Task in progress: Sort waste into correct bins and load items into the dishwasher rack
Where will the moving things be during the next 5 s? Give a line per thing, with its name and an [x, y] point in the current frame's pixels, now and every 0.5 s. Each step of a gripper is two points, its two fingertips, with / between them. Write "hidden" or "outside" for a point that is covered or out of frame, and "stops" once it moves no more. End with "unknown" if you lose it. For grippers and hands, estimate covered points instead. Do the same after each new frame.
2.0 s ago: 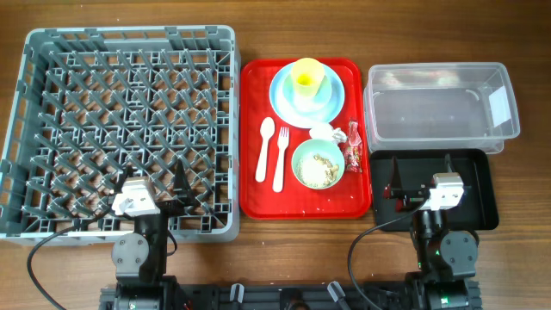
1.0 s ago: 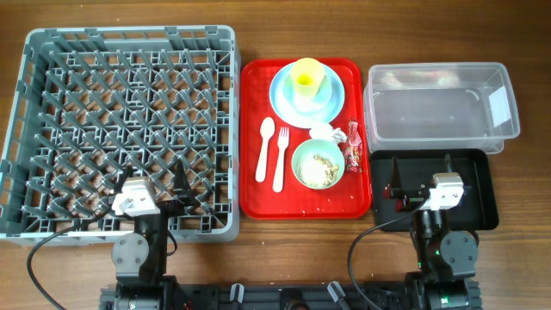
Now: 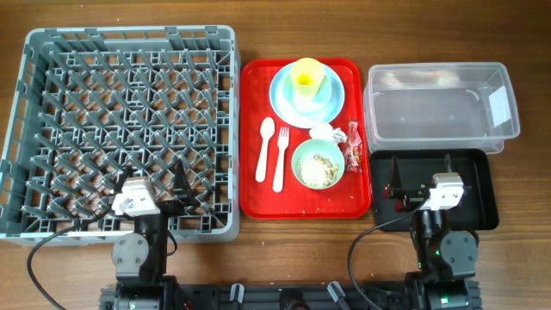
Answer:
robot's left gripper: [132, 166]/[178, 161] [133, 166]/[179, 161] [122, 149]/[177, 153] [199, 111]/[200, 110] [260, 151]/[268, 151] [274, 159]/[277, 159] [282, 159]/[286, 159] [281, 157]/[287, 158] [277, 156]/[284, 157] [280, 157]/[281, 157] [223, 120]/[223, 120]

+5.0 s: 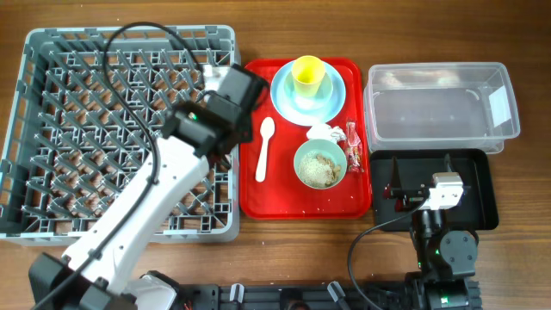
white plastic spoon: [264, 148] [264, 148] [264, 148] [264, 148] [264, 148] [263, 148] [261, 148] [260, 148] [259, 147] [249, 146] [228, 146]
robot's left gripper: [223, 120]/[223, 120] [220, 123]/[221, 123] [220, 124]/[227, 124] [218, 118]/[226, 118] [258, 128]/[265, 128] [266, 150]/[274, 151] [264, 148]/[272, 149] [257, 141]/[264, 141] [258, 149]/[259, 149] [242, 117]/[243, 117] [206, 129]/[211, 128]

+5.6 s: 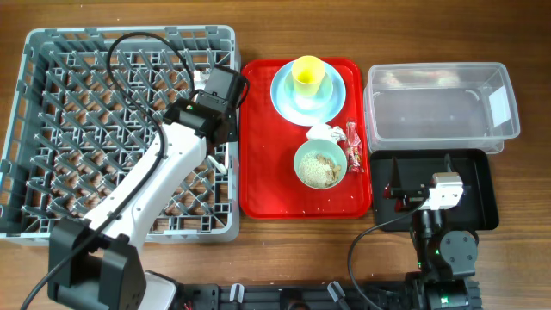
mint green bowl: [320, 164] [320, 164] [320, 164] [320, 164] [320, 164] [320, 164] [320, 164] [321, 164] [344, 169] [427, 175] [441, 173]
rice and food scraps: [320, 171] [320, 171] [320, 171] [320, 171] [320, 171] [320, 171] [320, 171] [320, 171] hidden [429, 184] [445, 191]
robot's left gripper: [205, 126]/[214, 125] [292, 147]/[300, 148] [302, 168]/[312, 170] [140, 137]/[184, 113] stops
robot's right gripper: [393, 158]/[442, 156] [393, 158]/[442, 156] [393, 158]/[442, 156] [383, 160]/[429, 153] [382, 136]/[428, 128] [308, 179]/[323, 174] [289, 174]/[303, 169] [297, 181]/[299, 180] [303, 172]/[303, 171] [421, 160]/[421, 160] [442, 163]/[442, 163]

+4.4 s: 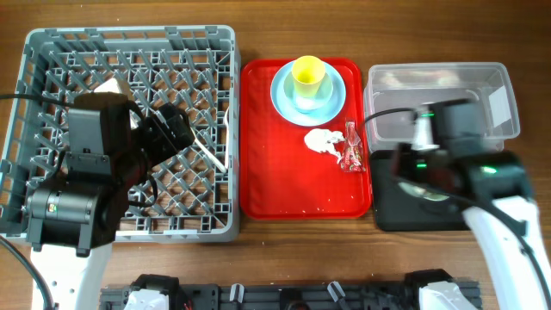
mint green bowl: [424, 175] [443, 176] [437, 161] [432, 157] [417, 157] [402, 157] [356, 162] [287, 174] stops
rice and food scraps: [424, 182] [449, 192] [432, 189] [427, 189] stops
robot's right gripper: [399, 163]/[400, 163] [440, 163]/[440, 164] [445, 153]/[445, 153] [450, 148]/[450, 148] [443, 154]/[443, 154] [440, 156]/[440, 157] [343, 159]/[343, 159] [266, 177]/[268, 176] [289, 141]/[320, 135] [308, 138]/[341, 130] [320, 147]/[323, 146]

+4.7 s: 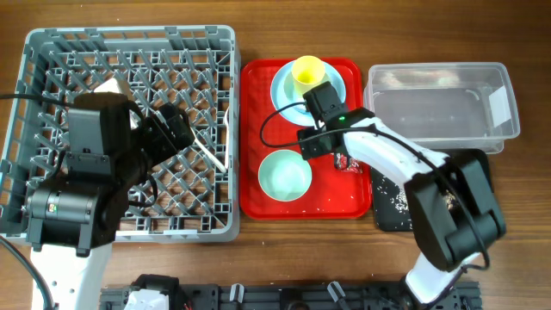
crumpled white napkin: hidden hidden [424, 127] hidden [438, 122] stops
red candy wrapper: [350, 150] [350, 150] [350, 150] [350, 150] [350, 150] hidden hidden hidden [348, 149] [378, 126] [406, 111]
robot's right gripper: [305, 146]/[337, 137] [328, 133]/[328, 132] [417, 97]/[432, 100] [403, 102]/[447, 112] [329, 129]/[350, 127] [313, 156]/[337, 154] [337, 152]/[349, 153] [338, 136]/[353, 139] [339, 138]/[351, 140] [356, 90]/[357, 90] [402, 92]/[419, 102]

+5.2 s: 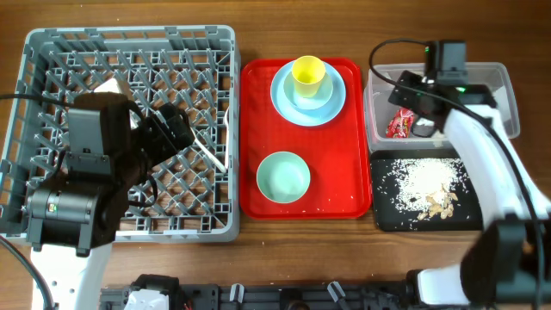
mint green bowl: [283, 177] [283, 177] [283, 177] [283, 177] [283, 177] [281, 141] [278, 104] [275, 67] [231, 55] [212, 62] [213, 63]
robot's left gripper: [140, 138]/[184, 114] [140, 138]/[184, 114] [141, 132]/[184, 107] [221, 159]/[244, 153] [308, 186]/[321, 189] [304, 188]/[313, 190] [301, 186]/[301, 186] [298, 68]/[298, 68] [213, 25]/[213, 25] [198, 51]/[198, 48] [151, 67]/[152, 35]
robot's right gripper: [402, 90]/[433, 104] [499, 181]/outside [467, 257]/[521, 278] [466, 259]/[517, 282] stops

